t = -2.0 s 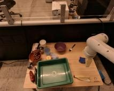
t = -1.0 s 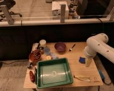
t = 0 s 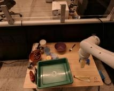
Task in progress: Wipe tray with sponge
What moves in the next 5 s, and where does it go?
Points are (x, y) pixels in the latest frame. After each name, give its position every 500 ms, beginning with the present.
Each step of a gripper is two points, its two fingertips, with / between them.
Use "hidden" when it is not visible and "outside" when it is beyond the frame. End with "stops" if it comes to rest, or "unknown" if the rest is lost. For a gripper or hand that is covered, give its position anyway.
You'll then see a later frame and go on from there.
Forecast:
robot's right gripper: (82, 67)/(79, 54) (81, 68)/(77, 55) (77, 69)/(73, 57) (75, 71)/(71, 58) (76, 71)/(70, 60) (78, 70)/(73, 58) (81, 66)/(79, 55) (82, 66)/(82, 56) (83, 67)/(84, 57) (84, 67)/(85, 58) (84, 66)/(85, 59)

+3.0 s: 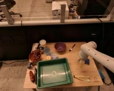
blue sponge: (84, 61) (84, 61) (83, 61) (83, 62) (83, 62) (82, 62) (82, 63) (81, 63) (81, 63) (81, 63) (80, 64)
robot's right gripper: (81, 66)/(79, 55) (82, 66)/(82, 56) (83, 67)/(84, 57) (84, 67)/(85, 58) (84, 66)/(85, 59) (84, 64)/(85, 60) (83, 64)/(83, 61) (81, 64)/(82, 62) stops

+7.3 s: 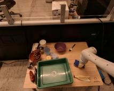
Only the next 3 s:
blue sponge: (79, 64) (80, 64) (80, 63) (80, 63) (80, 63) (79, 62) (74, 61)
robot's right gripper: (80, 64)/(80, 63) (81, 62)/(81, 61) (80, 61)/(80, 60) (80, 63)/(80, 61) (81, 63)/(81, 60) (79, 63)/(79, 62) (75, 61)/(75, 60)

